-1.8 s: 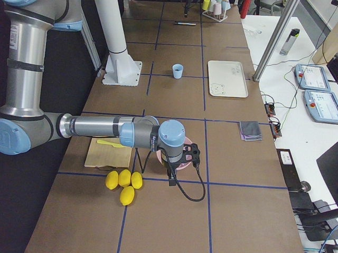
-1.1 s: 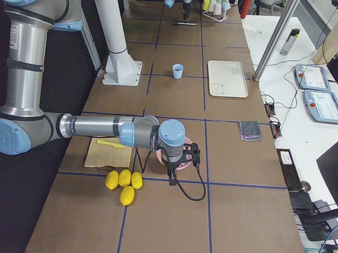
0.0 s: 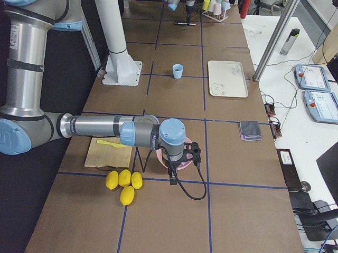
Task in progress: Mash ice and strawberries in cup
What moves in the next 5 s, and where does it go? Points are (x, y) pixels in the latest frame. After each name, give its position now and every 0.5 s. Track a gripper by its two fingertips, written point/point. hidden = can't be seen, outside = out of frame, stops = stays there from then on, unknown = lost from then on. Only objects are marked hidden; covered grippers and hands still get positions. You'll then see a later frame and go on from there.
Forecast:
metal muddler with black tip: (185, 23) (185, 23) (185, 23) (190, 21) (199, 18) (208, 14) (209, 19) (206, 25) (194, 33) (182, 40) (180, 45)
robot's left gripper: (188, 23)/(187, 27) (188, 23)/(187, 28) (188, 24)/(187, 28) (189, 25)/(188, 27) (198, 20)/(198, 21) (211, 16)/(210, 17) (216, 18)/(213, 19) (208, 26)/(204, 27) (193, 33)/(190, 34) (183, 39)/(179, 39) (181, 46)/(178, 46)

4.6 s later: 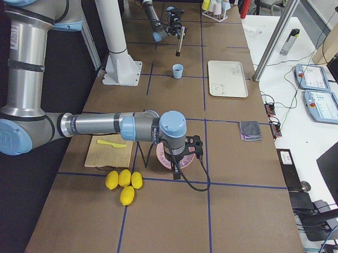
metal muddler with black tip: (180, 41) (180, 46) (179, 51) (179, 57) (179, 57) (180, 56) (182, 52) (185, 47) (188, 38) (191, 28) (195, 18)
robot's left gripper: (182, 40)/(179, 40) (182, 46)/(178, 47) (183, 51)/(180, 51) (181, 55)/(178, 56) (181, 57)/(178, 58) (181, 55)/(178, 56) (185, 48)/(181, 48) (188, 46)/(185, 47) (193, 46)/(190, 47) (194, 40)/(192, 42) (198, 22)/(196, 24)

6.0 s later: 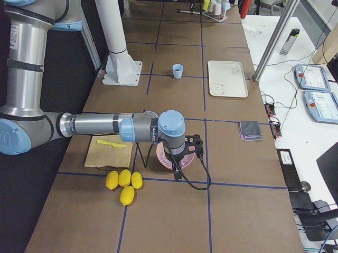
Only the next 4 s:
metal muddler with black tip: (189, 12) (189, 16) (188, 19) (187, 22) stops
robot's left gripper: (191, 14)/(190, 16) (191, 18)/(191, 20) (190, 22)/(190, 24) (189, 24)/(189, 26) (189, 21)/(188, 27) (190, 17)/(188, 22) outside/(191, 4) outside outside

